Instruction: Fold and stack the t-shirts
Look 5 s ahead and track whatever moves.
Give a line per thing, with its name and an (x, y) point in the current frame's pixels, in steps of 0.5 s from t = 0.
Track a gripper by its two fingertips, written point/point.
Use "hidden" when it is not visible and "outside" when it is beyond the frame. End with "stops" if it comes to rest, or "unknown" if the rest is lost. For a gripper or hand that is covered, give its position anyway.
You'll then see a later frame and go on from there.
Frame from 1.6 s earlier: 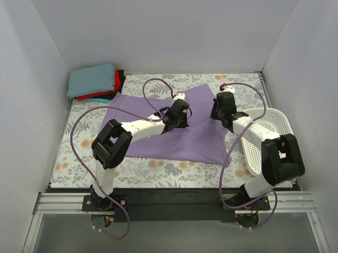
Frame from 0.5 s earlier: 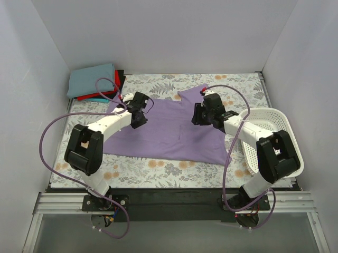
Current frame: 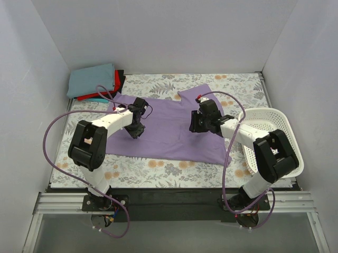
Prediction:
purple t-shirt: (169, 129) (169, 129) (169, 129) (169, 129) (169, 129) (169, 129) (169, 130) (167, 136) (168, 142) stops
robot's left gripper: (136, 138)/(138, 136) (135, 140)/(138, 137) (136, 140)/(137, 139) (136, 139)/(136, 138) (133, 140)/(137, 136) (119, 141)/(125, 133) (116, 146)/(122, 136) (113, 160)/(118, 150) (109, 128)/(114, 118) (108, 112)/(112, 107) (105, 113)/(109, 108)
robot's right gripper: (190, 129)/(195, 128) (193, 134)/(197, 134) (195, 139)/(200, 139) (196, 142)/(201, 142) (196, 142)/(201, 141) (190, 142)/(201, 140) (190, 148)/(202, 146) (191, 157)/(203, 154) (188, 131)/(202, 130) (195, 98)/(208, 99) (199, 98)/(212, 100)

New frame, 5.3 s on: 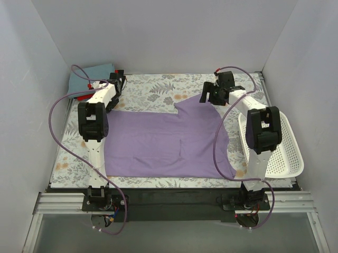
purple t-shirt: (168, 142) (168, 142) (168, 142) (168, 142) (168, 140) (167, 134) (165, 137) (164, 141) (164, 143) stops
robot's left gripper: (106, 113)/(109, 109) (107, 111)/(108, 111) (107, 111)/(108, 111) (107, 111)/(108, 111) (108, 109)/(109, 108) (105, 104)/(106, 103) (103, 111)/(103, 110) (100, 118)/(100, 117) (99, 121)/(100, 121) (99, 125)/(99, 124) (98, 125)/(99, 124)
robot's right gripper: (200, 101)/(213, 103) (203, 99)/(214, 101) (202, 99)/(209, 99) (205, 99)/(205, 99) (209, 93)/(209, 93) (212, 87)/(212, 87) (217, 102)/(217, 102) (219, 109)/(219, 109) (220, 119)/(220, 119) (220, 124)/(220, 124) (219, 128)/(219, 128)

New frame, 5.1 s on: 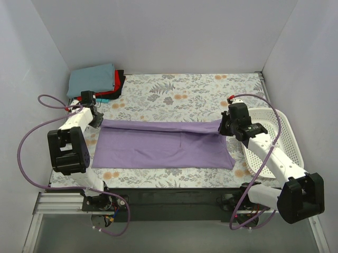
robot's left gripper: (98, 125)/(99, 124) (98, 129)/(98, 128) (96, 137)/(100, 130) (106, 126)/(110, 121) (132, 125)/(136, 122) (134, 125)/(138, 122) (134, 126)/(138, 124) (135, 126)/(138, 124) (136, 127)/(140, 124) (148, 127)/(153, 125) (158, 132)/(163, 130)
robot's right gripper: (219, 129)/(219, 129) (219, 130)/(219, 130) (215, 137)/(222, 138) (212, 135)/(219, 135) (195, 130)/(203, 130) (190, 130)/(197, 129) (192, 130)/(192, 130) (191, 132)/(191, 132) (186, 148)/(186, 148) (183, 150)/(187, 148) (198, 139)/(204, 138)

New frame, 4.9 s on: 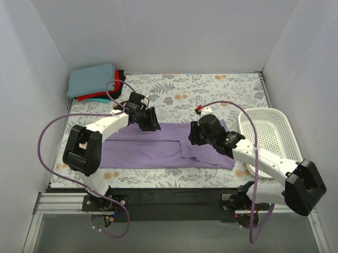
purple t-shirt: (163, 145) (164, 144) (165, 137) (167, 129) (169, 130) (178, 131) (181, 131) (183, 130) (182, 131) (176, 133) (174, 130)
robot's left gripper: (156, 130)/(161, 129) (153, 133)/(156, 132) (147, 135)/(150, 133) (147, 127)/(150, 125) (148, 146)/(151, 145) (170, 149)/(174, 148) (175, 135)/(181, 134) (150, 140)/(156, 140) (148, 150)/(153, 149) (151, 163)/(155, 161) (149, 147)/(155, 145)
robot's right gripper: (189, 137)/(195, 136) (204, 154)/(212, 153) (205, 133)/(214, 134) (204, 96)/(214, 99) (197, 111)/(208, 111) (205, 100)/(217, 100) (204, 96)/(217, 96) (190, 95)/(203, 96) (182, 99)/(194, 100) (163, 106)/(176, 103) (161, 101)/(174, 98)

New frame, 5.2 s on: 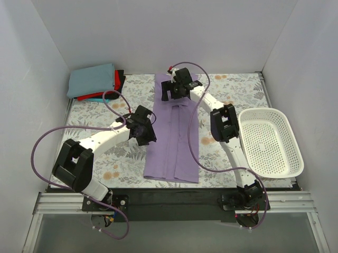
robot's left gripper: (149, 144)/(155, 141) (143, 154)/(148, 152) (144, 161)/(148, 160) (142, 162)/(146, 160) (137, 152)/(141, 150) (137, 150)/(141, 148) (137, 150)/(142, 148) (137, 149)/(142, 148) (138, 151)/(142, 150) (144, 152)/(147, 151) (148, 157)/(151, 156)
robot's right gripper: (163, 99)/(175, 97) (173, 92)/(186, 91) (187, 157)/(198, 155) (178, 173)/(184, 171) (164, 174)/(170, 172) (161, 176)/(166, 174) (163, 176)/(163, 176) (165, 174)/(165, 174) (168, 176)/(168, 176) (169, 172)/(173, 170) (173, 174)/(176, 172)

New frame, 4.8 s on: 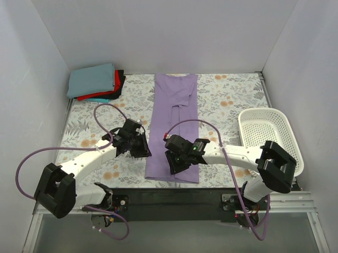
robot's left gripper: (148, 155)/(151, 155) (149, 157)/(151, 156) (149, 157)/(152, 156) (149, 157)/(152, 156) (148, 158)/(151, 157) (142, 168)/(145, 167) (140, 175)/(145, 173) (142, 175)/(145, 174) (146, 175)/(147, 175) (149, 180)/(150, 179) (154, 161)/(156, 160)
robot's right gripper: (171, 173)/(175, 171) (173, 177)/(177, 175) (176, 176)/(176, 176) (174, 175)/(174, 175) (170, 178)/(177, 174) (193, 174)/(202, 173) (196, 180)/(205, 180) (193, 180)/(200, 180) (195, 180)/(195, 180) (201, 181)/(201, 181) (194, 162)/(194, 162)

